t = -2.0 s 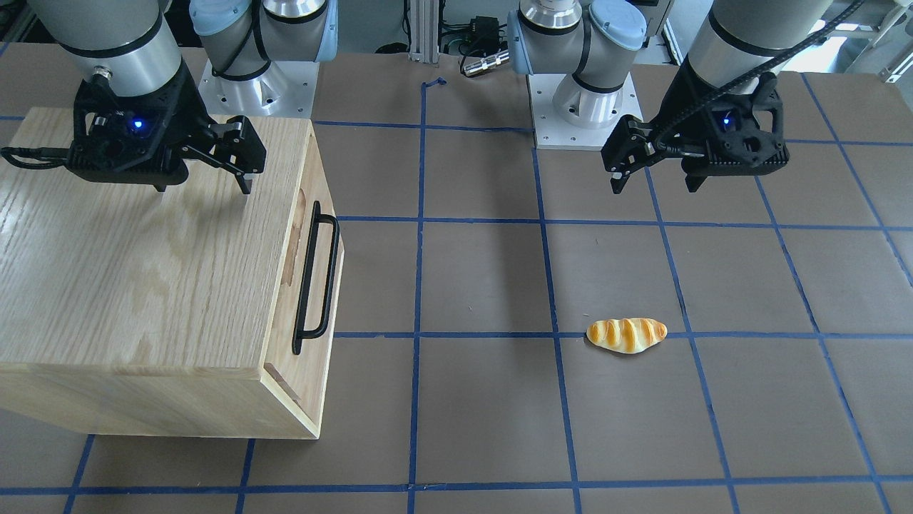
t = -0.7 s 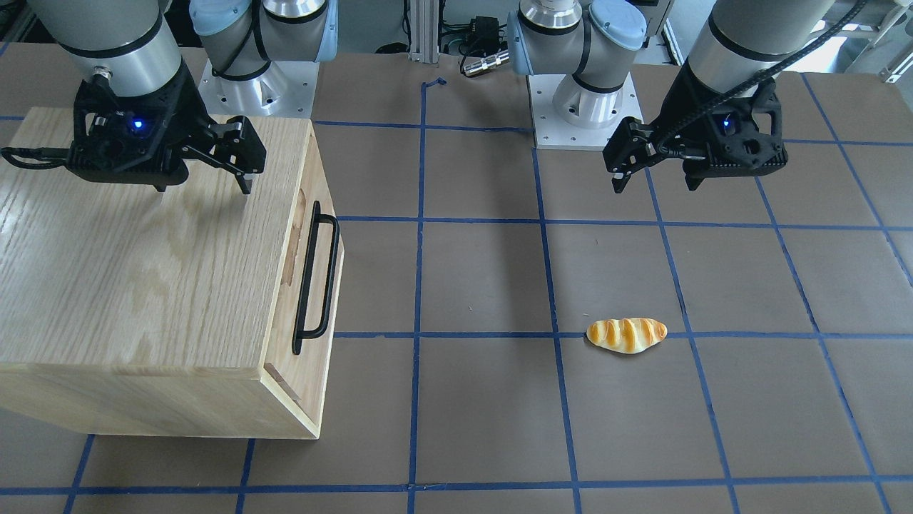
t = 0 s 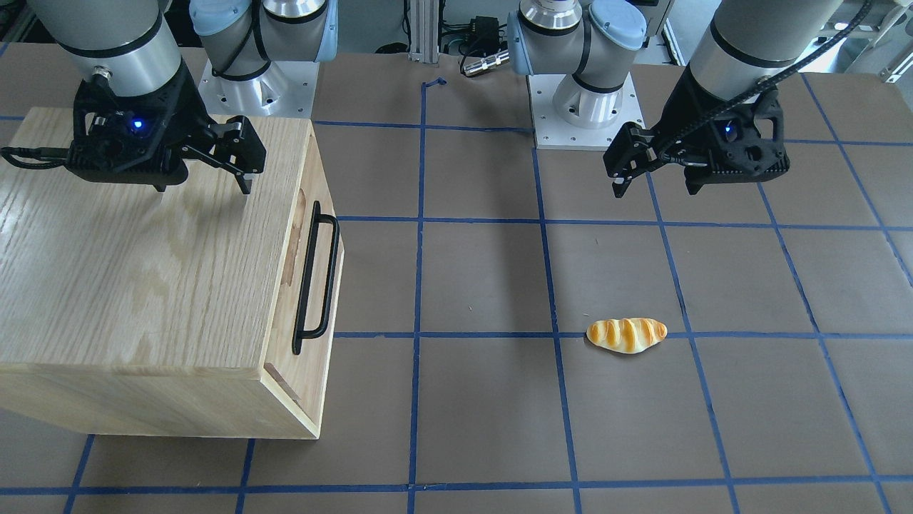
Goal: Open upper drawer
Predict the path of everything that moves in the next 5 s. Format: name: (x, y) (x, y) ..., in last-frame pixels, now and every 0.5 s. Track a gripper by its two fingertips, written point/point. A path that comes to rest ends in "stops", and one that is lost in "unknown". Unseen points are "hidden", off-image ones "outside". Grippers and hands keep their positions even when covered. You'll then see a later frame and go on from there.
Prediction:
robot's left gripper: (682, 197)/(616, 200) (668, 221)/(601, 223) (592, 241)/(525, 243) (509, 264)/(441, 265) (437, 272)/(371, 267) (405, 269)/(339, 260) (392, 267)/(328, 255) (390, 271)/(326, 259) (390, 274)/(327, 263) (396, 280)/(332, 269) (404, 284)/(340, 274)

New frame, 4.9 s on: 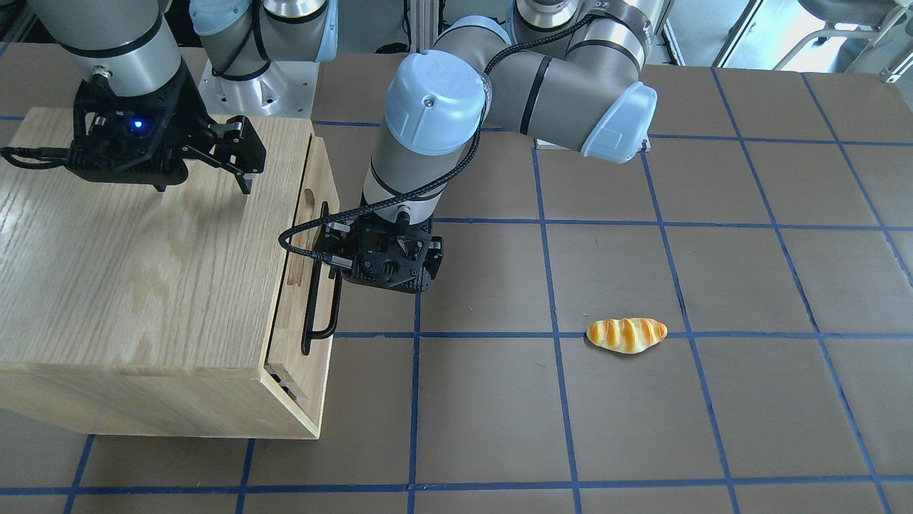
wooden upper drawer with black handle: (233, 271) (244, 271) (255, 271) (267, 271) (283, 271) (299, 271) (312, 271) (323, 271) (333, 271) stops
robot's left gripper: (402, 284)/(338, 273) (411, 287)/(346, 277) (424, 294)/(359, 285) (439, 297)/(374, 288) (458, 296)/(393, 288) (476, 303)/(411, 295) (492, 305)/(428, 297) (511, 306)/(446, 297) (532, 307)/(467, 297) (525, 302)/(460, 292) (514, 299)/(449, 288)

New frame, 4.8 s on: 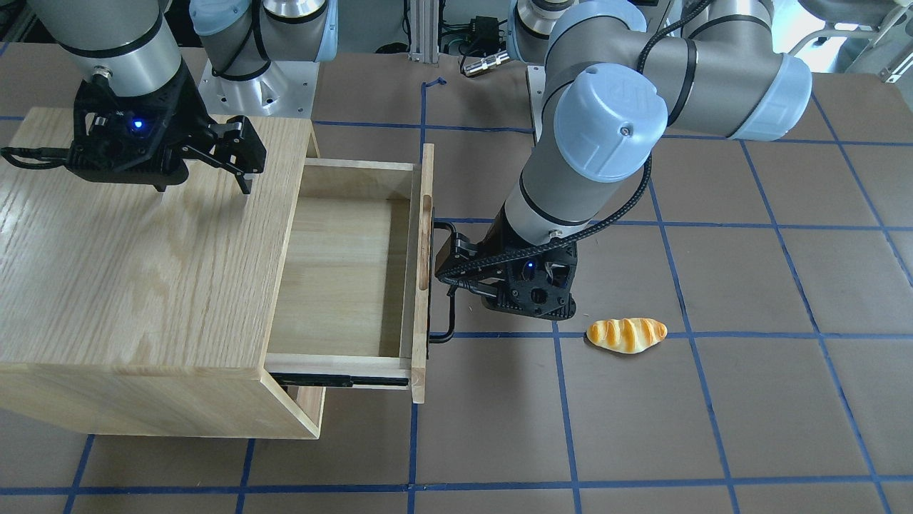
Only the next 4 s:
wooden upper drawer with black handle: (338, 271) (338, 271) (345, 271) (352, 271) (358, 271) stops
robot's left gripper: (517, 299)/(453, 289) (511, 301)/(447, 290) (513, 304)/(450, 293) (531, 307)/(467, 297) (537, 303)/(472, 294) (554, 270)/(487, 262) (630, 244)/(561, 241) (684, 216)/(617, 218) (701, 197)/(632, 198)

